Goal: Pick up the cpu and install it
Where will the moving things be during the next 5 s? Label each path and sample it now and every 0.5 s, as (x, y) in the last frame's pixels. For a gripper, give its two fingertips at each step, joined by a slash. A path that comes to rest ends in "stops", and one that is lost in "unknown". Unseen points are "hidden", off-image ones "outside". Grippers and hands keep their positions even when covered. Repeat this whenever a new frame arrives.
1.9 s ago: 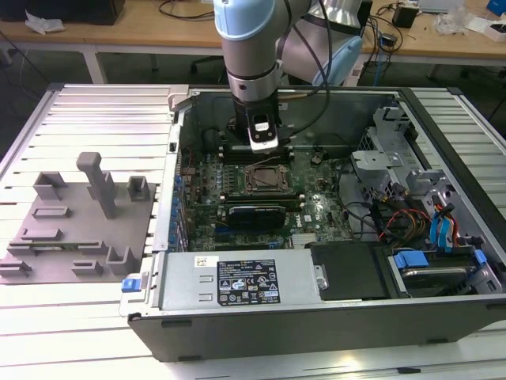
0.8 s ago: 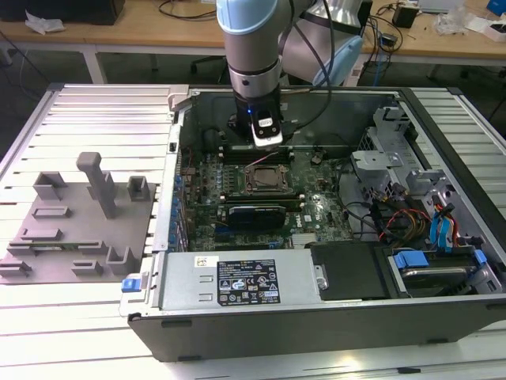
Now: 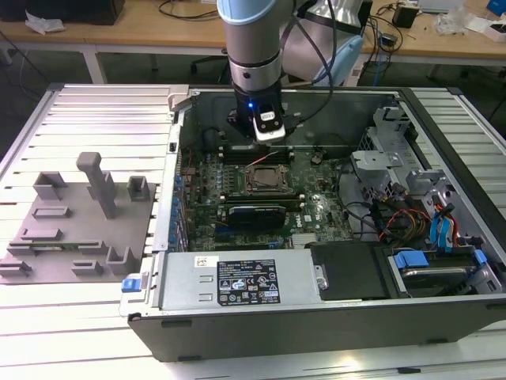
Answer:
gripper: (265, 153)/(265, 153) (266, 157)/(265, 157) (268, 158)/(268, 157) (268, 159)/(267, 158) (266, 160)/(266, 160) (266, 160)/(266, 160) (266, 161)/(266, 161) (266, 163)/(266, 163) (266, 164)/(266, 164) (269, 164)/(269, 164) (270, 161)/(270, 161)

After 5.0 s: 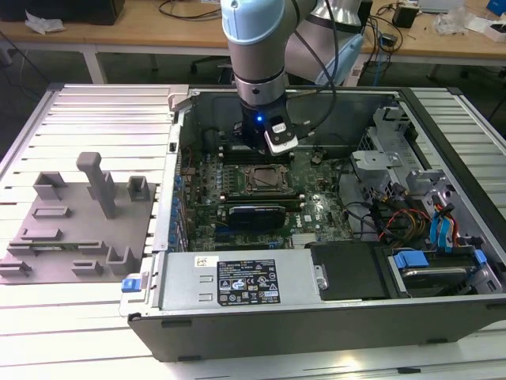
gripper: (270, 161)/(270, 161) (270, 165)/(269, 164) (266, 173)/(266, 173) (270, 177)/(269, 177) (270, 176)/(270, 176) (271, 173)/(270, 173) stops

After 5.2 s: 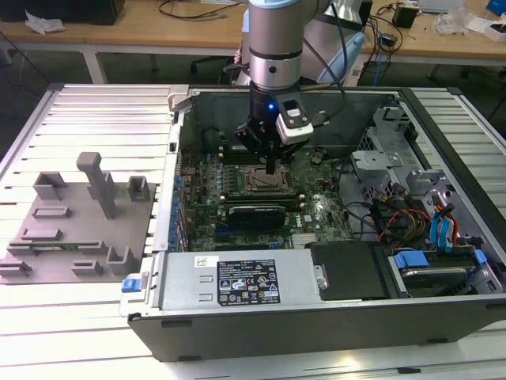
gripper: (271, 173)/(271, 173) (272, 177)/(272, 177) (273, 180)/(272, 180) (273, 181)/(273, 181) (273, 181)/(273, 181) (273, 184)/(273, 184) (274, 185)/(273, 185) (271, 186)/(271, 186) (264, 189)/(263, 189) (259, 193)/(259, 193) (257, 192)/(256, 192)

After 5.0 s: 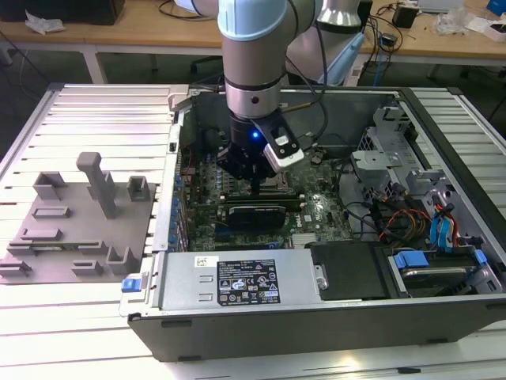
gripper: (257, 192)/(256, 192) (255, 191)/(255, 191) (254, 193)/(254, 193) (254, 194)/(254, 194) (253, 192)/(253, 192) (252, 192)/(252, 192) stops

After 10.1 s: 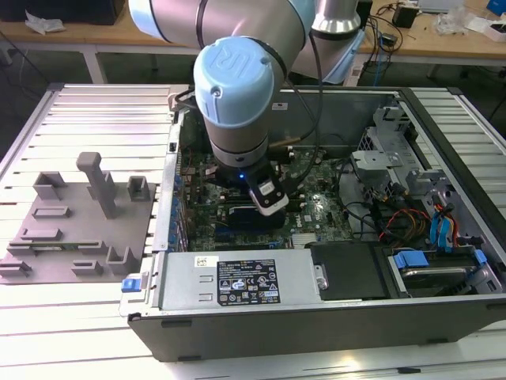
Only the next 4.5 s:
gripper: (246, 191)/(246, 191) (246, 191)/(246, 191) (246, 192)/(246, 192) (246, 192)/(246, 192) (247, 189)/(246, 189) (247, 188)/(247, 188) (248, 190)/(248, 190) (248, 189)/(248, 189) (249, 184)/(249, 184) (257, 178)/(257, 178)

